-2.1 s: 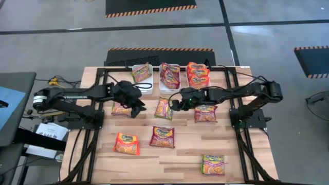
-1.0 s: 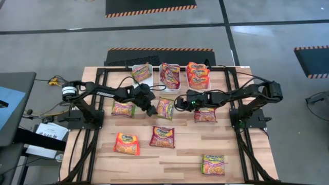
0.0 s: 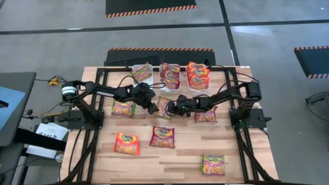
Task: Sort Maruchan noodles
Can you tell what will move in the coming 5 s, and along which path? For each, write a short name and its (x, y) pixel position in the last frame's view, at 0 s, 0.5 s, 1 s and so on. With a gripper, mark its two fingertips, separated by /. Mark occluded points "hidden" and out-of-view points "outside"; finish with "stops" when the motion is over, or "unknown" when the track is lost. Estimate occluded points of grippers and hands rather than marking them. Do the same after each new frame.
green and purple noodle packet: (164, 108) (161, 108) (159, 109) (159, 111) (159, 113) (157, 114) (157, 111) (157, 103) (153, 96) (152, 90) (149, 86)
robot's left gripper: (157, 108)/(159, 110) (154, 109)/(156, 111) (155, 115)/(157, 117) (155, 116)/(157, 118) (154, 116)/(155, 118) (152, 104)/(153, 106) (148, 87)/(149, 89) (147, 76)/(147, 78) (145, 77)/(144, 80) stops
robot's right gripper: (167, 110)/(172, 112) (164, 111)/(169, 112) (162, 109)/(166, 110) (162, 111)/(163, 111) (162, 113)/(162, 113) (158, 111)/(158, 111) (159, 108)/(160, 108) (161, 100)/(161, 100) (159, 91)/(159, 91) (158, 86)/(158, 86) (155, 83)/(155, 82)

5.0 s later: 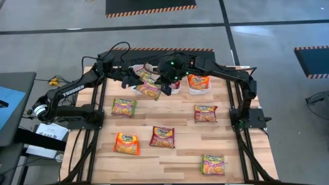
green and purple noodle packet: (149, 86) (149, 86) (149, 85) (149, 85) (149, 84) (144, 75) (141, 71) (140, 72) (142, 73) (143, 75) (142, 76)
robot's left gripper: (145, 80)/(144, 82) (144, 81)/(144, 82) (144, 81)/(144, 82) (144, 81)/(144, 82) (144, 81)/(144, 82) (139, 72)/(139, 73) (135, 69)/(136, 70) (134, 71)/(135, 72) (137, 72)/(138, 73) stops
robot's right gripper: (155, 83)/(155, 82) (154, 84)/(155, 82) (154, 83)/(155, 81) (154, 83)/(155, 81) (154, 83)/(155, 78) (159, 68)/(162, 61) (161, 69)/(164, 62) (161, 69)/(164, 62) (162, 71)/(165, 63) stops

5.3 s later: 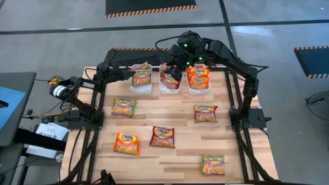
maroon noodle packet: (162, 137) (162, 137) (162, 137) (162, 137) (162, 137) (162, 137) (162, 137) (162, 137) (162, 138) (161, 138) (163, 128)
robot's left gripper: (133, 72)/(136, 72) (137, 66)/(137, 65) (138, 57)/(137, 57) (130, 59)/(125, 61) (126, 76)/(120, 79) (128, 84)/(122, 86) (128, 86)/(121, 88) (130, 85)/(124, 87) (132, 84)/(126, 86) stops
robot's right gripper: (164, 73)/(167, 65) (166, 75)/(169, 68) (165, 84)/(168, 78) (174, 107)/(178, 100) (177, 129)/(182, 122) (168, 131)/(170, 124) (171, 128)/(173, 122) (169, 133)/(169, 126) (170, 134)/(170, 127) (171, 137)/(172, 131) (171, 134)/(172, 134)

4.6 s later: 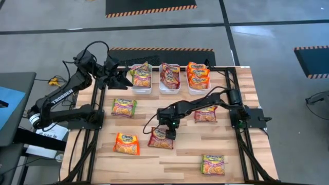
maroon noodle packet: (161, 138) (163, 126) (165, 114) (167, 102) (168, 91) (169, 80) stops
robot's left gripper: (132, 84)/(126, 86) (132, 84)/(127, 86) (133, 83)/(128, 85) (135, 79)/(131, 81) (137, 73)/(134, 75) (138, 67)/(136, 69) stops
robot's right gripper: (171, 137)/(172, 131) (171, 134)/(171, 134) (169, 123)/(169, 123) (174, 97)/(174, 97) (178, 80)/(178, 79) (176, 76)/(176, 76) (174, 77)/(174, 77) (174, 79)/(174, 78) (176, 86)/(176, 84) (180, 85)/(181, 79) (171, 92)/(171, 87)

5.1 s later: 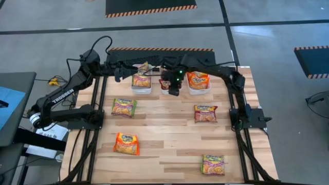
robot's left gripper: (138, 68)/(137, 70) (137, 67)/(137, 69) (137, 66)/(137, 69) (137, 66)/(137, 69) (137, 66)/(137, 69) (137, 67)/(137, 69) (138, 65)/(138, 66) (137, 64)/(139, 63) (126, 67)/(127, 64) (114, 54)/(118, 54) (108, 81)/(114, 82)
robot's right gripper: (170, 93)/(171, 88) (169, 90)/(171, 85) (169, 87)/(171, 82) (169, 79)/(171, 74) (172, 81)/(174, 76) (171, 79)/(173, 73) (169, 71)/(171, 65) (175, 70)/(176, 64) (178, 72)/(180, 66) stops

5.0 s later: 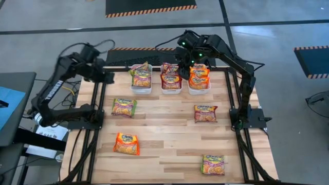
green and purple noodle packet: (124, 108) (124, 108) (124, 108) (124, 108) (123, 109) (123, 109) (124, 111) (126, 113) (129, 113) (135, 108) (140, 90)
robot's left gripper: (108, 81)/(114, 82) (116, 90)/(121, 91) (119, 95)/(124, 97) (119, 98)/(123, 101) (118, 98)/(122, 101) (119, 98)/(122, 102) (117, 104)/(120, 107) (121, 108)/(121, 108) (124, 109)/(124, 109) (131, 104)/(131, 104) (133, 79)/(133, 79)
robot's right gripper: (176, 72)/(178, 66) (176, 73)/(177, 67) (176, 74)/(177, 68) (176, 74)/(177, 68) (176, 74)/(177, 68) (176, 74)/(177, 68) (176, 74)/(177, 68) (175, 74)/(177, 68) (175, 74)/(177, 68) (173, 84)/(173, 80) (170, 90)/(170, 86)

